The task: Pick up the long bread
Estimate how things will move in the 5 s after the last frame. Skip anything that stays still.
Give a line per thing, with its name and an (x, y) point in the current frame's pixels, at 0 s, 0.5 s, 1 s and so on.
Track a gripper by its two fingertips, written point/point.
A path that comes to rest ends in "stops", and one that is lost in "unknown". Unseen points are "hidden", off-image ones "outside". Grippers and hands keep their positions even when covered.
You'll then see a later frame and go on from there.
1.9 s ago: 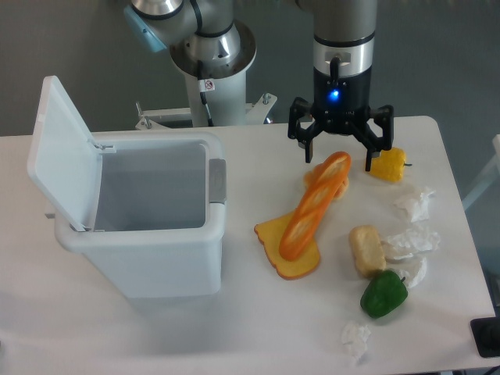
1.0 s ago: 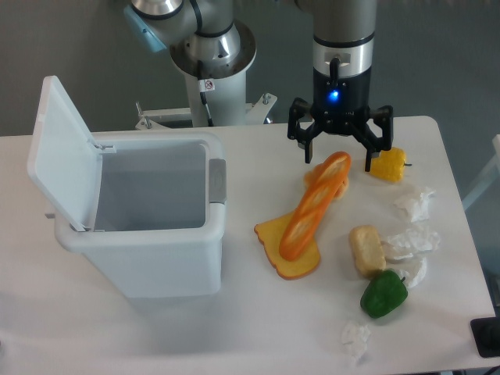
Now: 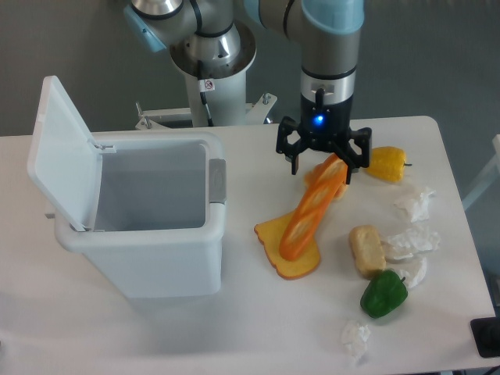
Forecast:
gripper: (347, 182)/(297, 173) (339, 176)/(291, 166) (349, 166)/(302, 157) (356, 149)/(310, 139) (347, 145)/(309, 125) (346, 148)/(312, 124) (362, 163)/(328, 141) (360, 168)/(327, 145) (357, 169)/(326, 146) stops

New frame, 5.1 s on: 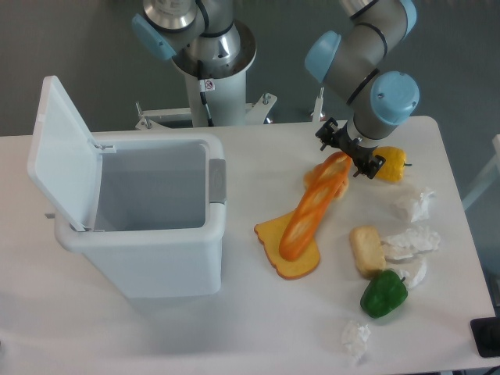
long orange baguette: (315, 205) (315, 205) (315, 205) (315, 205) (313, 207) (312, 209) (327, 216) (343, 210) (360, 204) (362, 193) (359, 180)
gripper: (355, 172)/(325, 148) (353, 175)/(323, 151) (350, 177)/(321, 153) (350, 176)/(321, 153) (342, 179)/(322, 165) (336, 175)/(330, 171) (350, 176)/(345, 173) (379, 168)/(374, 165) (393, 151)/(389, 149) (389, 145)/(384, 143) (393, 131)/(388, 128)

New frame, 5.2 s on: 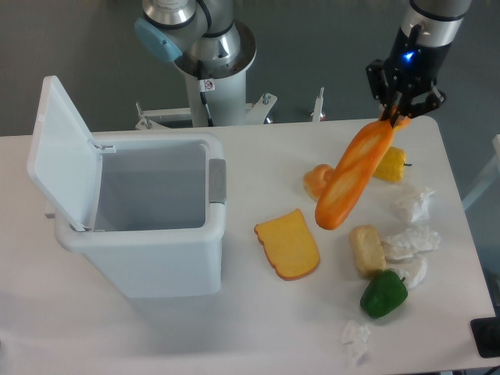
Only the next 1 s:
long orange baguette: (357, 173) (351, 168) (347, 166)

